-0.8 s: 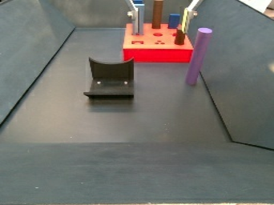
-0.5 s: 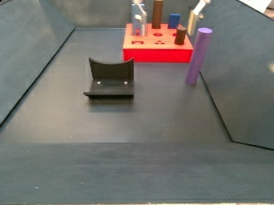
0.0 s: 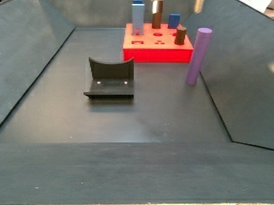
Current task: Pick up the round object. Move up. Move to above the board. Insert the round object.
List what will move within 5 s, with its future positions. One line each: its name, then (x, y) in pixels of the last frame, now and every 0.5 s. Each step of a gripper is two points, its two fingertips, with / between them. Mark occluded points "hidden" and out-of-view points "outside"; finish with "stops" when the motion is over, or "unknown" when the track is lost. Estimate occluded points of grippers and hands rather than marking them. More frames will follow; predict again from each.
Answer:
purple cylinder: (199, 56) (199, 56) (199, 56) (199, 56) (203, 55) (206, 55) (204, 53) (203, 50) (208, 36) (207, 15) (185, 6)
gripper: (157, 13)/(194, 13) (183, 24)/(216, 24) (200, 41)/(231, 40) (195, 39)/(226, 38) (190, 41)/(221, 40) (202, 41)/(216, 41) (200, 40)/(214, 40) (199, 36)/(213, 36) (206, 19)/(221, 19) outside outside

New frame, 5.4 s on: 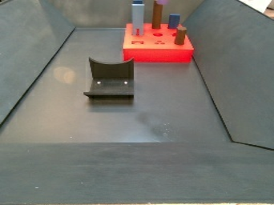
purple cylinder: (163, 0) hidden (154, 3) (154, 6) (159, 9) (160, 11) (160, 12) (161, 13) (161, 13) (160, 15) (159, 17)
gripper: outside outside outside outside outside outside outside outside outside (153, 2)/(164, 2) (154, 9)/(164, 9)

